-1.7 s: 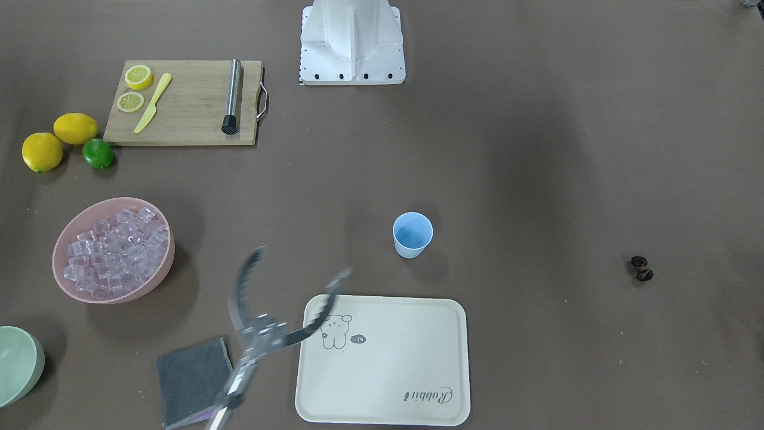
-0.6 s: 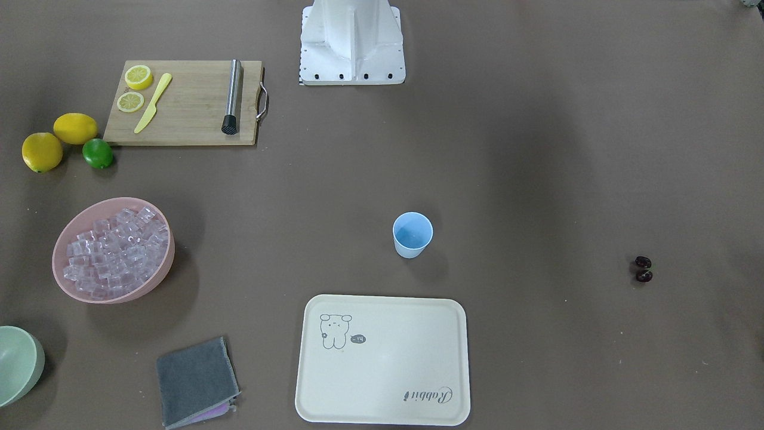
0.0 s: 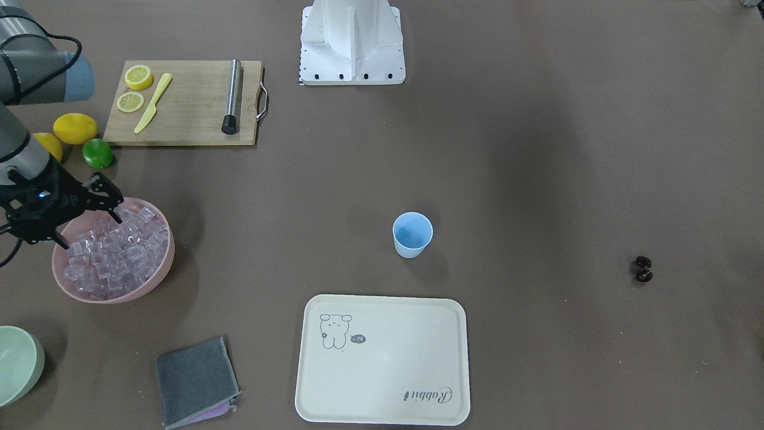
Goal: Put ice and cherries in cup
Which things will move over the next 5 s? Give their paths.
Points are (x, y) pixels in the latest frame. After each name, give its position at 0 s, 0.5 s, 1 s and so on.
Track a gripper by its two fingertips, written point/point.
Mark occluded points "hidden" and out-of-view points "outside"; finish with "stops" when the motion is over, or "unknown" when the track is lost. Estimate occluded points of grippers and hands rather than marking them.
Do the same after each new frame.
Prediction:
robot's right gripper: (117, 221)/(67, 245) (120, 238)/(66, 255) (119, 236)/(68, 238) (100, 236)/(53, 246) (111, 235)/(76, 244) (108, 237)/(77, 246) (101, 242)/(70, 252) (98, 246)/(72, 255) (89, 250)/(75, 254) (120, 254)/(105, 258) (258, 253)/(243, 254)

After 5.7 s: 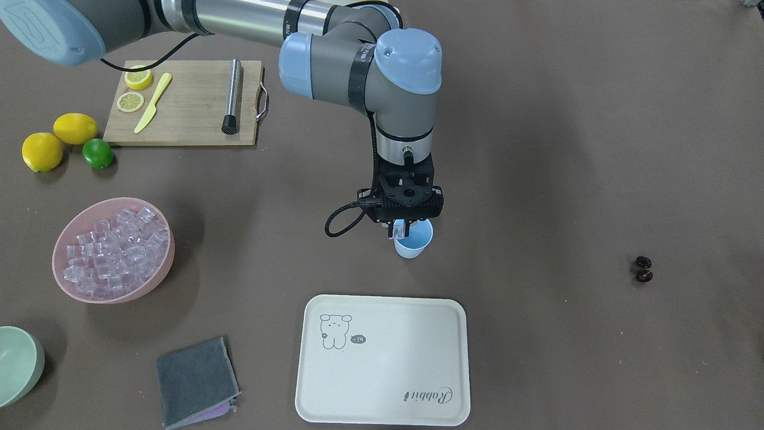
clear ice cube: (400, 229) (408, 226) (413, 227) (413, 237) stops
robot's right gripper: (404, 234)/(392, 235) (416, 228)/(404, 230) (420, 225)/(403, 227) (334, 244)/(284, 252) (179, 254)/(130, 267) (152, 252)/(109, 267) (147, 255)/(114, 267) (142, 252)/(120, 259) (136, 247)/(122, 251) (206, 237)/(190, 240) (366, 235)/(350, 234)

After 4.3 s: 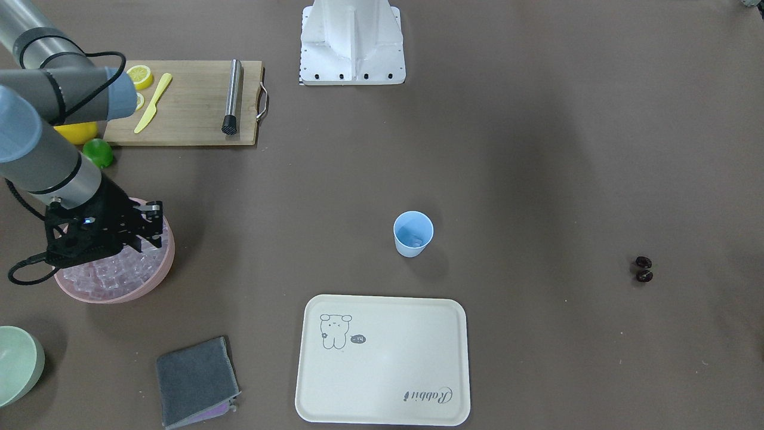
clear ice cube: hidden hidden (420, 223) (418, 226) (412, 230) (407, 234) stops
robot's right gripper: (160, 244)/(146, 248) (298, 229)/(282, 230) (417, 228)/(403, 228) (430, 224)/(414, 225) (385, 230)/(341, 235) (229, 226)/(177, 236) (150, 223)/(97, 237) (153, 234)/(111, 238) (152, 256)/(117, 253) (163, 254)/(130, 252) (162, 247)/(145, 247)

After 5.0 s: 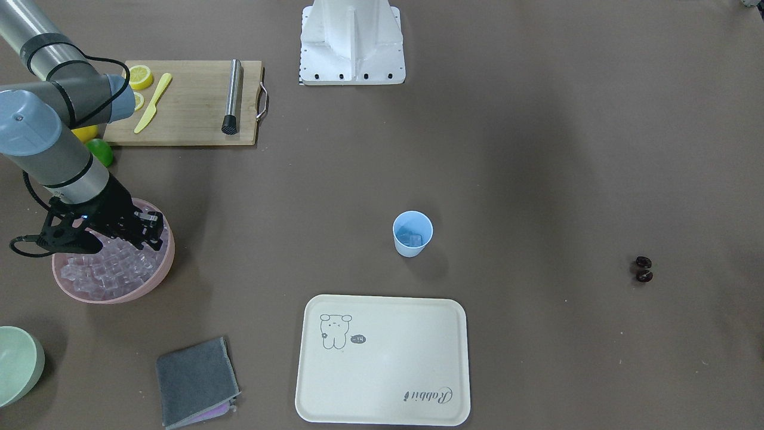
robot's left gripper: outside outside outside outside outside outside outside outside outside/(743, 173) (763, 204)/(712, 196) (698, 245)/(654, 230)
robot's right gripper: (162, 247)/(144, 247) (165, 240)/(151, 240) (178, 231)/(162, 231) (337, 233)/(321, 231) (425, 226)/(409, 224) (426, 226)/(401, 224) (348, 208)/(299, 212) (117, 219)/(59, 232) outside outside outside

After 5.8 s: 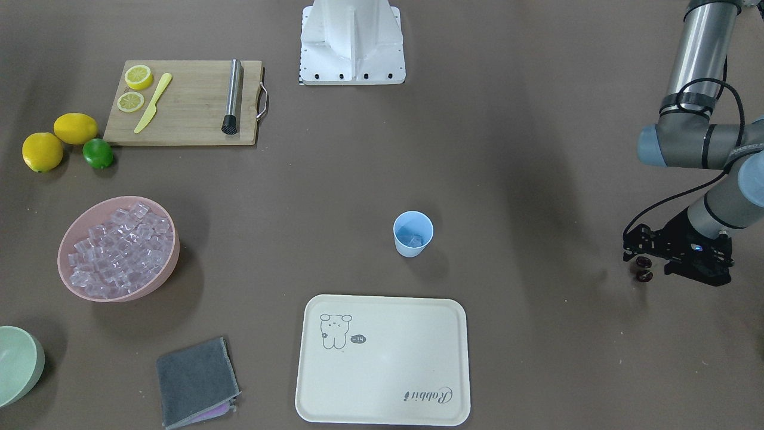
pair of dark cherries: (643, 269) (643, 269) (610, 271) (573, 273) (490, 249) (436, 233) (422, 234) (408, 234) stops
robot's left gripper: (666, 270)/(626, 257) (658, 267)/(623, 257) (645, 270)/(633, 267) (603, 278)/(592, 276) (482, 241)/(472, 242) (420, 213)/(409, 213) (412, 208)/(402, 209) (426, 210)/(398, 211) (549, 227)/(502, 228) (742, 216)/(692, 213) outside

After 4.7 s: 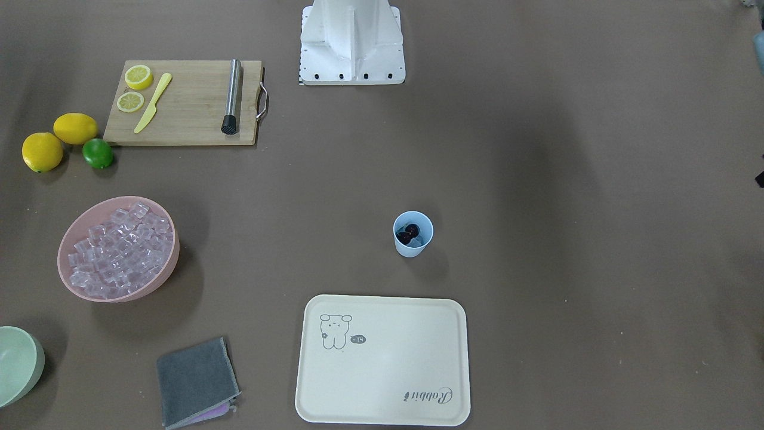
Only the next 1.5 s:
robot's left gripper: outside/(757, 187) outside outside outside

